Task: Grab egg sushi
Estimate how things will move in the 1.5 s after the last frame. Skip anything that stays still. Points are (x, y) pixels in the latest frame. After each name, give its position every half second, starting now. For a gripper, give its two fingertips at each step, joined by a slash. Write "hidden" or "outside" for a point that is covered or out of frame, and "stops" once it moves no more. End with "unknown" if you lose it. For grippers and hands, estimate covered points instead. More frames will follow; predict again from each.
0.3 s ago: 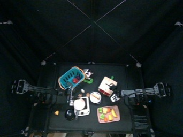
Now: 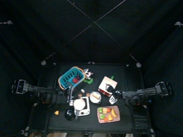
robot's left gripper: (81, 92)/(80, 99) (80, 92)/(79, 99) (77, 93)/(76, 99) (77, 93)/(76, 99)
robot's right gripper: (109, 101)/(113, 98) (99, 101)/(101, 96) (96, 98)/(98, 93) (95, 98)/(98, 92)

